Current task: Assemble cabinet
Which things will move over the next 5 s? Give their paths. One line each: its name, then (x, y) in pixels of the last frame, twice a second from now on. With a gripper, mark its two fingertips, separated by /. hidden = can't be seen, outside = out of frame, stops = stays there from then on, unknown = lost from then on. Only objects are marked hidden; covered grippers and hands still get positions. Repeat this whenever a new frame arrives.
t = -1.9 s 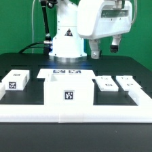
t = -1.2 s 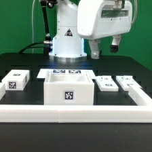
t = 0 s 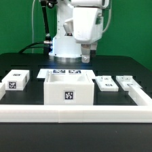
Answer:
white cabinet body: (69, 88) (69, 88) (69, 88) (69, 88) (69, 88) (69, 88) (69, 88) (68, 88) (67, 88) (76, 92) (82, 93)
gripper: (87, 61)/(92, 56) (88, 65)/(85, 60) (83, 68)/(80, 62) (77, 71)/(76, 64) (78, 74)/(76, 67) (78, 84)/(77, 75) (78, 83)/(77, 77) (77, 80)/(77, 79) (77, 80)/(77, 79) (85, 84)/(85, 84) (92, 86)/(92, 85)

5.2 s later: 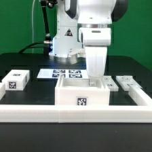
white cabinet body: (82, 93) (104, 96) (111, 96) (115, 97) (117, 97) stops
gripper: (93, 86)/(93, 85) (109, 87)/(109, 87) (121, 87)/(120, 86) (121, 88)/(119, 85) (124, 92)/(117, 82) (124, 88)/(117, 79) (130, 72)/(124, 65) (131, 72)/(127, 66) (136, 77)/(131, 70) (134, 83)/(129, 76) (133, 83)/(129, 77)

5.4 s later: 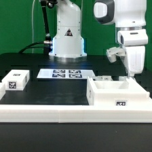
white cabinet door: (130, 83) (126, 80) (122, 76) (118, 72) (117, 72) (117, 71) (116, 72) (117, 73) (117, 74) (118, 75) (118, 76)
gripper: (131, 80)/(130, 79) (131, 80)/(131, 79) (130, 71)/(130, 71) (121, 68)/(121, 67) (119, 68)/(119, 67) (119, 68)/(119, 67) (118, 68)/(118, 67) (119, 69)/(119, 69) (119, 70)/(119, 69) (120, 71)/(119, 71) (120, 72)/(120, 71)

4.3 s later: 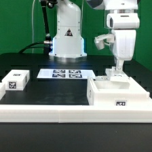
white cabinet door: (117, 75) (118, 76) (119, 78) (122, 82) (124, 84) stops
gripper: (119, 70)/(119, 70) (120, 72)/(120, 71) (121, 73)/(120, 72) (125, 77)/(125, 77) (126, 79)/(126, 78) (127, 80)/(124, 78) (129, 82)/(123, 76) (129, 80)/(123, 74) (124, 64)/(119, 60) (123, 65)/(118, 61) (119, 67)/(114, 63)

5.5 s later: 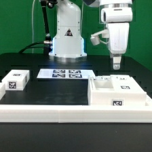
white cabinet door: (107, 84) (107, 84) (107, 84) (107, 84) (107, 84) (107, 82) (105, 75) (101, 72) (99, 72) (100, 72) (101, 73)
gripper: (117, 68)/(114, 64) (114, 72)/(110, 68) (110, 79)/(107, 74) (109, 82)/(106, 75) (108, 80)/(107, 79) (108, 80)/(108, 79) (107, 72)/(107, 71) (102, 69)/(102, 68) (100, 68)/(100, 68) (101, 69)/(101, 68) (101, 69)/(101, 69)

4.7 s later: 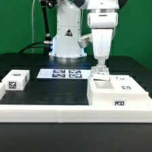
white cabinet door: (100, 73) (101, 73) (101, 74) (101, 74) (101, 75) (102, 77) (104, 81) (104, 81) (106, 83) (107, 85) (107, 86)
gripper: (102, 69)/(102, 69) (102, 69)/(102, 69) (101, 70)/(101, 70) (101, 70)/(101, 70) (101, 71)/(101, 70) (101, 72)/(100, 71) (103, 76)/(103, 75) (104, 77)/(103, 76) (106, 79)/(105, 78) (107, 82)/(107, 81) (108, 83)/(106, 81)

